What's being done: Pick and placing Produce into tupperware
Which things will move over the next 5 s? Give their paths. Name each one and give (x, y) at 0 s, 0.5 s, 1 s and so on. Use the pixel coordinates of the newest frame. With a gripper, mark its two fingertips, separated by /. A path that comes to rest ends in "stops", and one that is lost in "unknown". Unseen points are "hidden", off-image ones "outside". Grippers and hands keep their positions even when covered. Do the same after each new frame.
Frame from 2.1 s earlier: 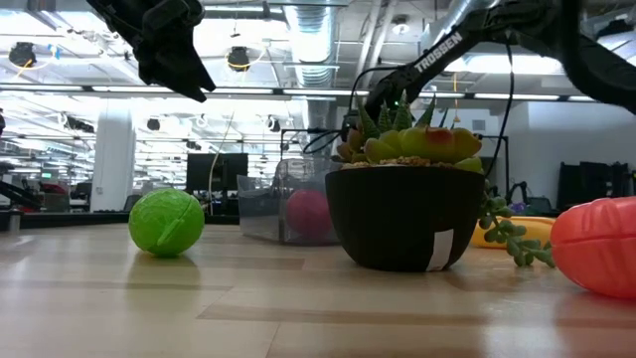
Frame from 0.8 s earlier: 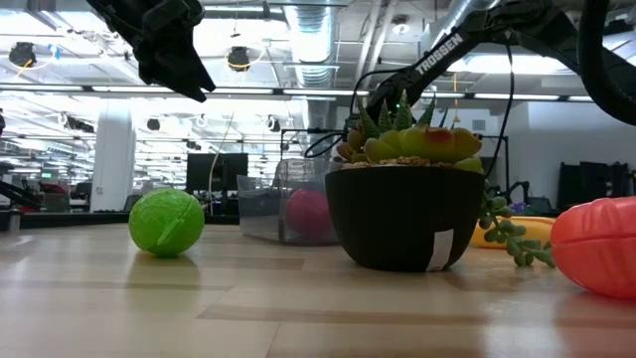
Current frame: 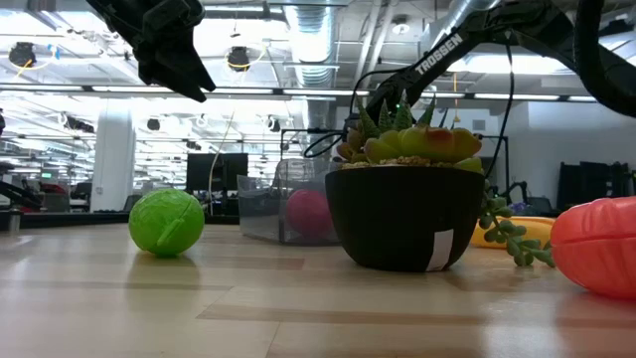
small orange peach: hidden hidden hidden hidden hidden hidden hidden (356, 106) (349, 64) (338, 53) (329, 63)
robot's left gripper: (205, 100)/(213, 90) (205, 100)/(213, 90) (207, 99)/(215, 88) (210, 96)/(218, 85) (210, 96)/(218, 85) (210, 96)/(218, 85) (210, 96)/(218, 85) (212, 94)/(221, 82) (212, 94)/(221, 82) (208, 84)/(217, 69) (196, 70)/(206, 54)
robot's right gripper: (363, 217)/(388, 223) (365, 218)/(390, 223) (363, 206)/(387, 212) (362, 198)/(385, 204) (353, 187)/(375, 196) (346, 173)/(367, 184) (348, 150)/(367, 162) (348, 95)/(364, 112) (341, 51)/(356, 73) (331, 31)/(345, 57) (319, 50)/(334, 76)

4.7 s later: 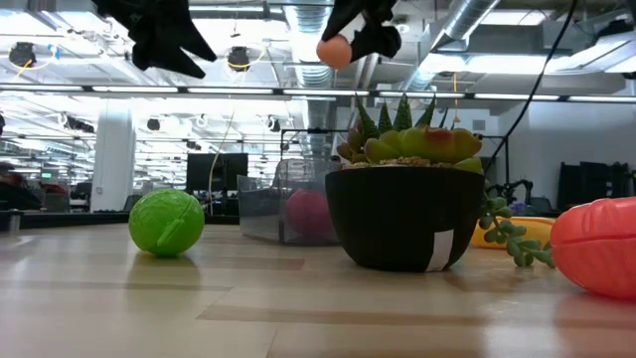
small orange peach: (334, 52) (325, 71) (307, 109) (288, 147) (286, 167) (280, 165) (275, 170) (274, 177) (290, 193) (306, 210) (309, 213)
round red onion: (309, 214) (309, 214) (309, 214) (309, 214) (309, 214) (309, 214) (309, 214) (310, 214) (317, 214) (323, 215) (324, 215)
robot's left gripper: (204, 75)/(214, 60) (194, 68)/(203, 51) stops
robot's right gripper: (327, 40)/(342, 66) (318, 58)/(334, 85) (300, 90)/(318, 118) (274, 132)/(296, 159) (274, 154)/(297, 177) (269, 154)/(292, 177) (264, 146)/(285, 171) (260, 141)/(285, 172) (261, 143)/(285, 172) (262, 143)/(285, 172) (276, 143)/(299, 168)

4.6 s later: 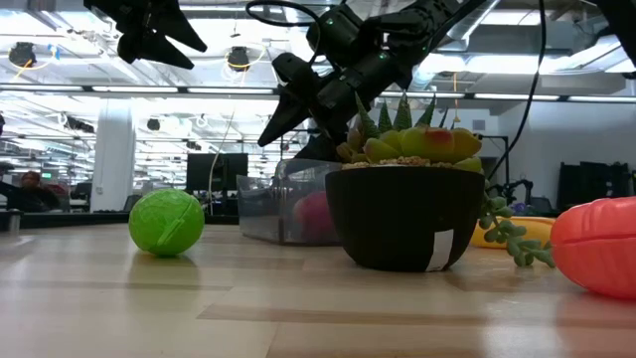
robot's left gripper: (193, 67)/(204, 51) (193, 67)/(204, 51) (192, 68)/(204, 53) (191, 69)/(202, 56) (185, 93)/(190, 80) (180, 113)/(177, 95) (178, 122)/(178, 106) (179, 121)/(181, 105) (174, 126)/(175, 113) stops
robot's right gripper: (262, 142)/(286, 171) (285, 150)/(308, 175) (315, 123)/(334, 138) (388, 139)/(406, 152) (446, 123)/(465, 138) (482, 101)/(498, 118) (522, 149)/(543, 159) (519, 163)/(545, 176) (514, 170)/(542, 183) (511, 186)/(540, 198) (508, 209)/(536, 218)

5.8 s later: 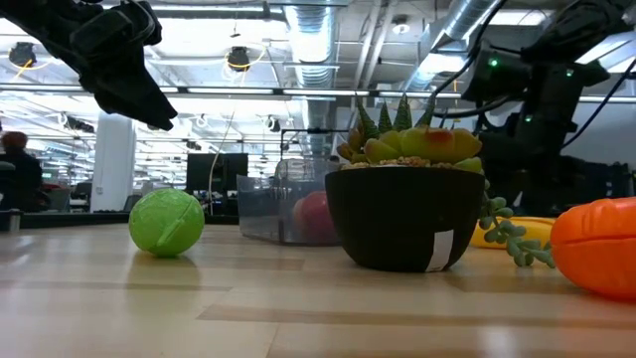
purple grape bunch: (512, 217) (512, 217) (507, 210) (503, 202) (495, 179) (473, 134) (437, 106) (395, 100) (353, 93) (331, 113) (309, 133)
robot's right gripper: (493, 224)/(522, 232) (491, 225)/(521, 232) (493, 226)/(521, 232) (491, 220)/(517, 227) (481, 178)/(506, 193) (453, 114)/(470, 141) (438, 85)/(451, 118) (396, 77)/(407, 115) (342, 72)/(354, 109) (312, 94)/(326, 128) (282, 118)/(299, 147)

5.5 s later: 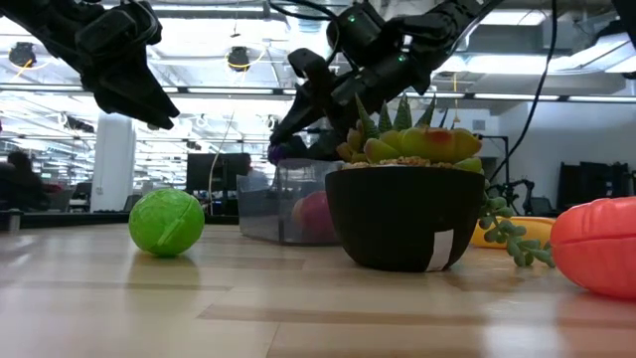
purple grape bunch: (287, 153) (288, 153) (288, 153) (288, 152) (288, 148) (292, 150) (291, 150) (280, 210) (276, 214) stops
robot's left gripper: (173, 126)/(177, 115) (173, 126)/(177, 115) (173, 126)/(177, 115) (173, 126)/(177, 115) (174, 126)/(178, 115) (174, 126)/(178, 115) (174, 125)/(178, 114) (174, 125)/(178, 114) (174, 125)/(177, 113) (166, 128)/(165, 113) (156, 140)/(148, 126)
robot's right gripper: (274, 140)/(293, 166) (275, 139)/(294, 167) (275, 138)/(295, 167) (275, 138)/(294, 167) (276, 135)/(296, 158) (279, 140)/(299, 161) (278, 138)/(298, 161) (275, 134)/(297, 160) (279, 133)/(301, 161) (300, 72)/(316, 106) (357, 46)/(370, 72)

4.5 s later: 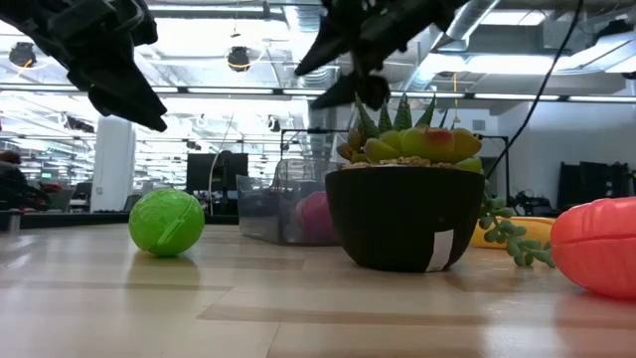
robot's left gripper: (166, 128)/(165, 113) (156, 140)/(148, 126) (160, 153)/(151, 144) (160, 153)/(133, 152) (162, 196)/(147, 190) (145, 200)/(166, 175) (131, 197)/(167, 171) (139, 193)/(180, 169) (148, 188)/(183, 178) (159, 183)/(194, 169) (155, 185)/(197, 171)
robot's right gripper: (300, 72)/(316, 106) (357, 46)/(370, 72) (426, 49)/(434, 79) (468, 43)/(471, 87) (465, 48)/(470, 91) (467, 49)/(470, 92) (479, 32)/(473, 78) (498, 23)/(488, 67) (514, 27)/(501, 70) (519, 27)/(505, 70) (521, 25)/(506, 68)

